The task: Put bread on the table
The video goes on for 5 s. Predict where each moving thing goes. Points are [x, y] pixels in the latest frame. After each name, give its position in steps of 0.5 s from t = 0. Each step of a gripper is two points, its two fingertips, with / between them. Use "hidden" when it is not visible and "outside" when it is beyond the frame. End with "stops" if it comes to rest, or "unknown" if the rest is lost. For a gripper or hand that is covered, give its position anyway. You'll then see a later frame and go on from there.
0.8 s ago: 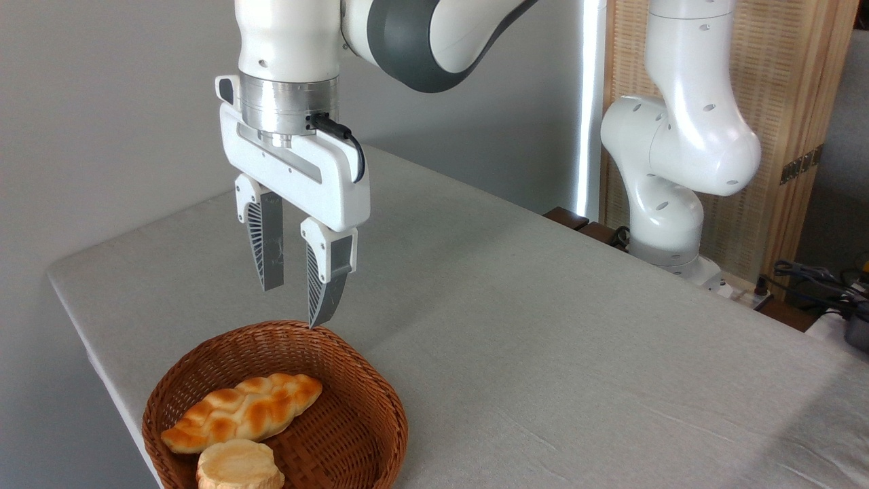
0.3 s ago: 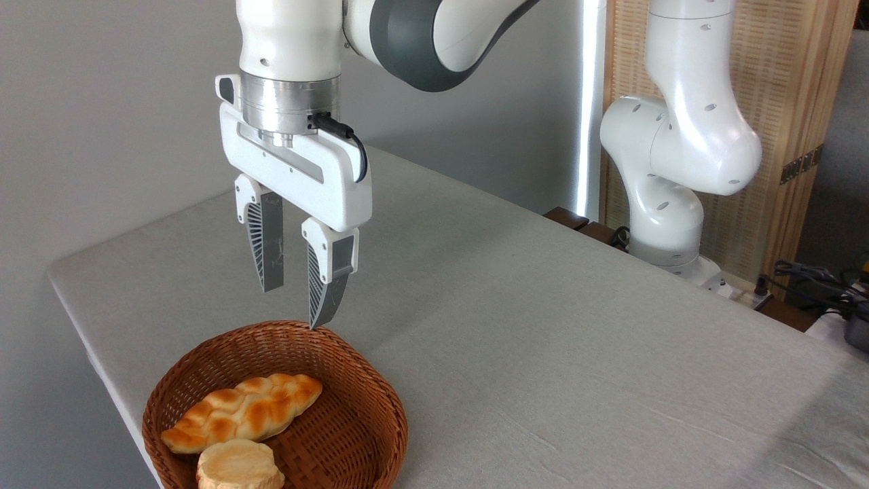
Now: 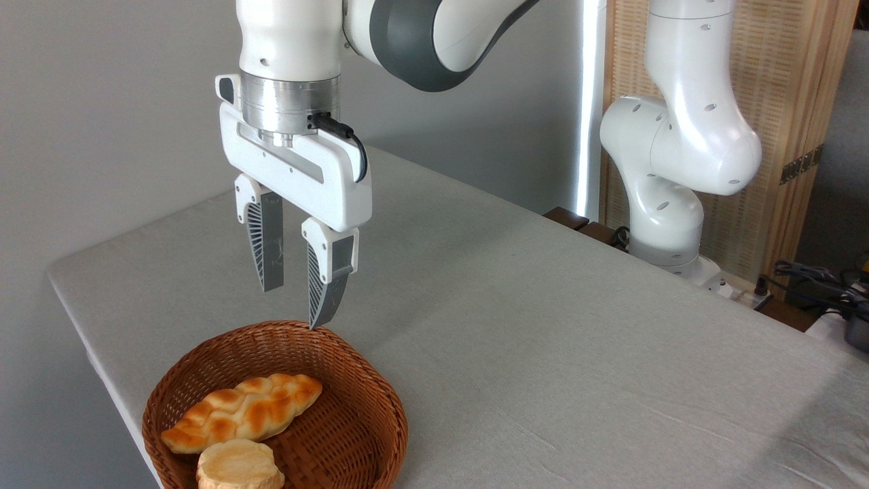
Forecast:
braided golden bread loaf: [243, 413] [243, 413] [243, 413] [243, 413] [243, 413] [243, 413] [243, 413] [243, 413] [241, 399] [264, 349] [326, 278]
robot gripper: [273, 288]/[319, 326] [273, 288]/[319, 326] [267, 300]/[312, 340] [257, 323]/[301, 364] [241, 364]/[283, 405] [238, 386]/[276, 427] [242, 393]/[276, 435] [243, 396]/[274, 435] [245, 380]/[272, 413] [269, 328]/[297, 357] [330, 258]/[360, 284]

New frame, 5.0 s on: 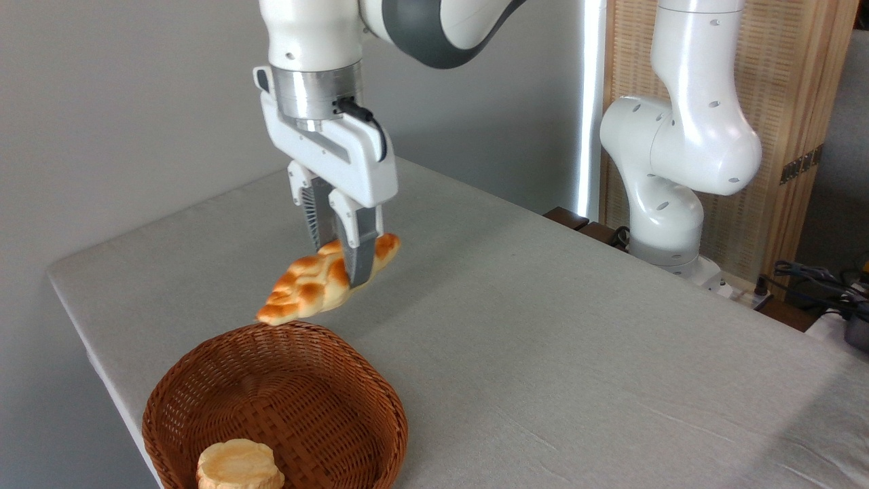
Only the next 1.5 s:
braided golden bread loaf: [326, 278] [370, 295] [414, 311] [432, 318]
robot gripper: [330, 258]/[360, 284] [351, 266]/[386, 292] [372, 274]/[413, 300] [338, 277]/[382, 306]

